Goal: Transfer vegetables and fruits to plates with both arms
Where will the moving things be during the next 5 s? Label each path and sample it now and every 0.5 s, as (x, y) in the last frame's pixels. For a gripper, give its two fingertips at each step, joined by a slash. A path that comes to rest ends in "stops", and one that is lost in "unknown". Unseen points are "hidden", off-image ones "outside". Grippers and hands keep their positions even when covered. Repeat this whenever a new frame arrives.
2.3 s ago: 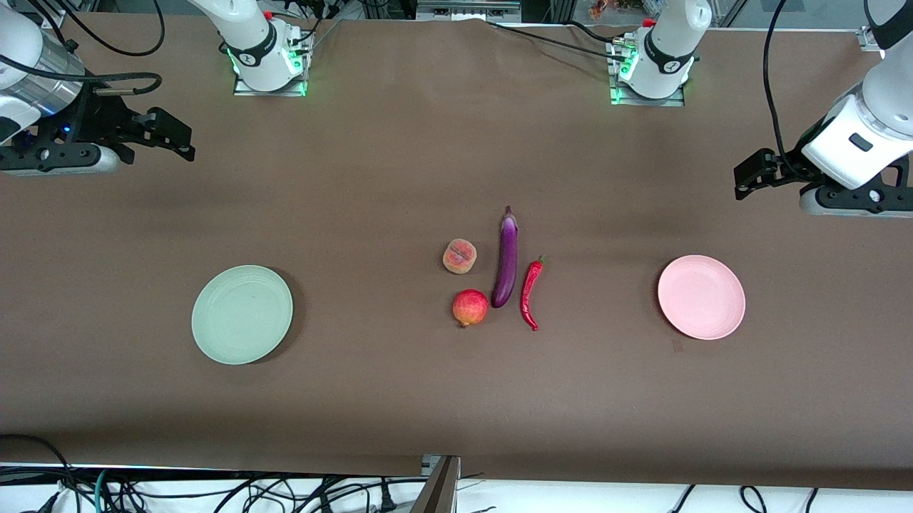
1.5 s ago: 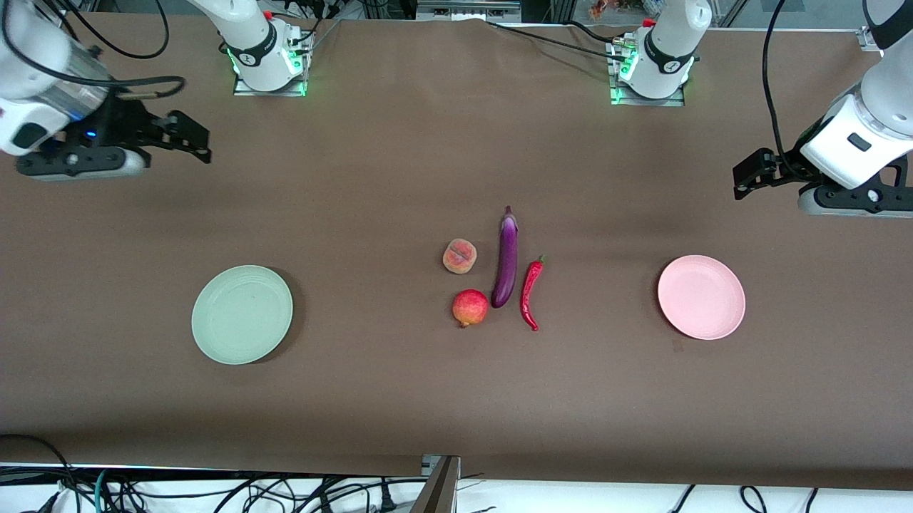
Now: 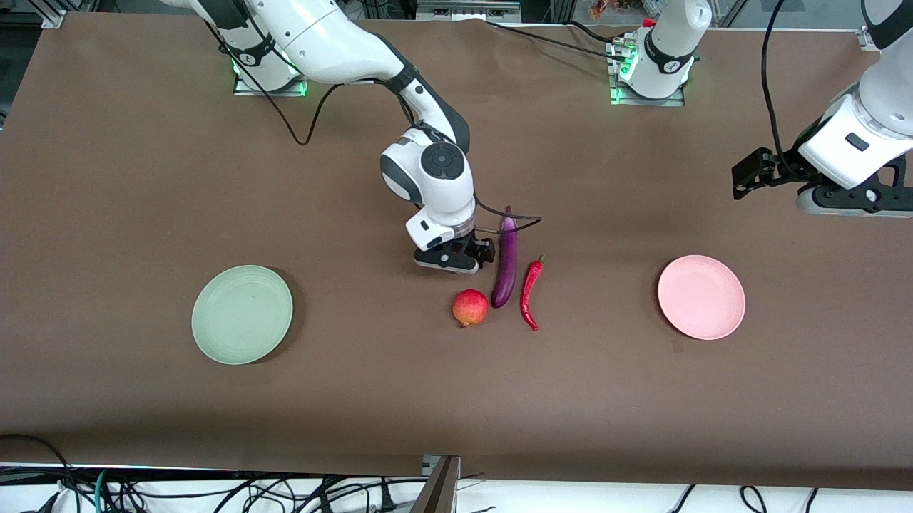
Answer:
peach: hidden hidden hidden (277, 298) (221, 308) stops
red chili pepper: (531, 294) (531, 294) (531, 294) (531, 294) (531, 294) (530, 294) (529, 294) (529, 294) (553, 296) (629, 301) (697, 303)
robot's left gripper: (736, 194)/(796, 196) (732, 193)/(791, 195) (695, 210)/(746, 213) (608, 268)/(650, 271) (541, 295)/(578, 293) (522, 298)/(547, 295) (516, 296)/(540, 294) (514, 294)/(537, 292) (536, 307)/(542, 306) (632, 314)/(639, 314) (705, 313)/(712, 314)
robot's right gripper: (443, 259)/(479, 265) (446, 262)/(474, 267) (400, 267)/(431, 272) (253, 301)/(286, 299) (195, 313)/(226, 311) (199, 320)/(238, 318) (218, 323)/(258, 323) (275, 312)/(315, 317) (313, 301)/(352, 311) (404, 292)/(439, 303) (445, 294)/(477, 306)

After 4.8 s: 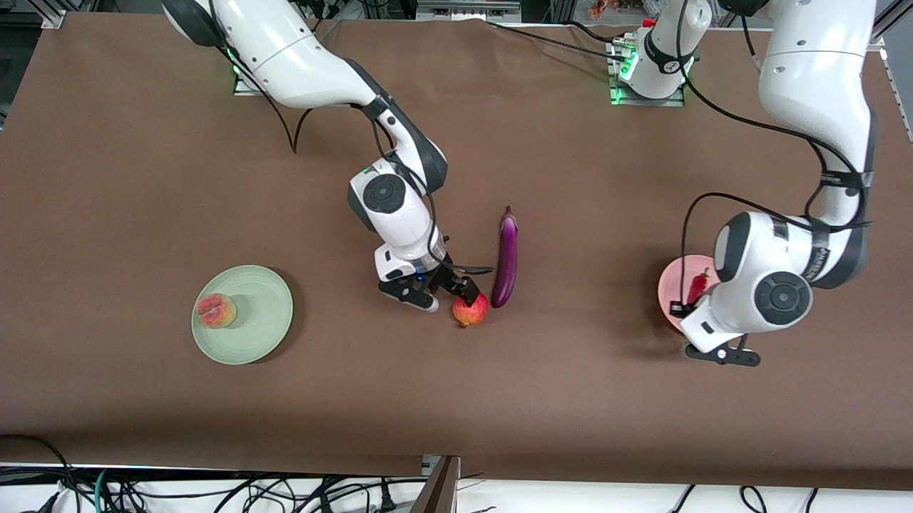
red pomegranate: (471, 308) (470, 308) (467, 310) (404, 323) (288, 325) (258, 321) stops
purple eggplant: (506, 259) (506, 259) (506, 259) (506, 259) (506, 259) (508, 260) (522, 261) (602, 260) (696, 259) (696, 264) (695, 269)
robot's left gripper: (686, 314)/(693, 315) (697, 308)/(712, 311) (681, 306)/(722, 314) (625, 293)/(666, 301) (513, 274)/(552, 277) (496, 271)/(526, 272) (507, 278)/(522, 278) (597, 283)/(615, 283) (691, 275)/(708, 279) (681, 276)/(712, 284) (711, 296)/(760, 307)
robot's right gripper: (436, 291)/(469, 303) (451, 296)/(482, 308) (455, 302)/(482, 311) (401, 315)/(432, 324) (265, 324)/(300, 324) (240, 317)/(272, 316) (230, 312)/(269, 311) (191, 272)/(236, 269) (137, 205)/(190, 200) (127, 202)/(182, 199) (126, 203)/(181, 199)

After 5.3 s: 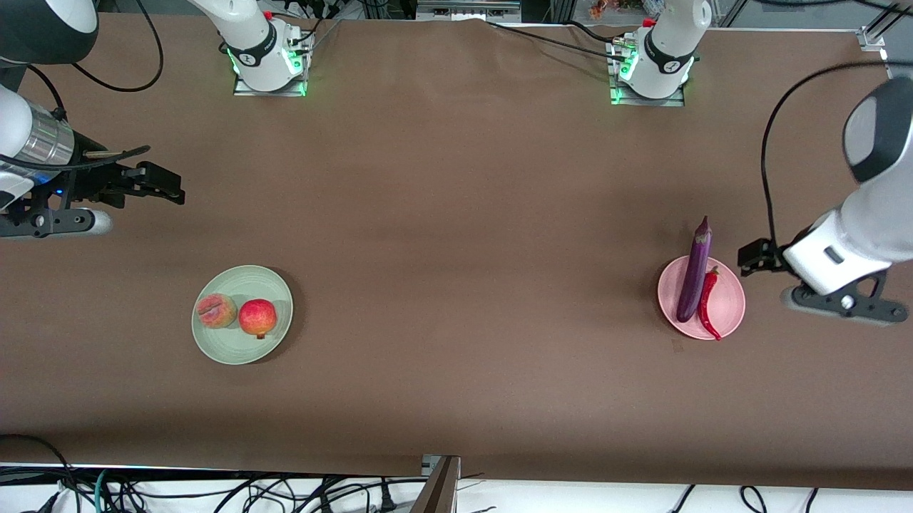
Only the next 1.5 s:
robot's left gripper: (744, 270)/(802, 280) (769, 234)/(833, 233) (766, 190)/(829, 191) (747, 173)/(805, 176)

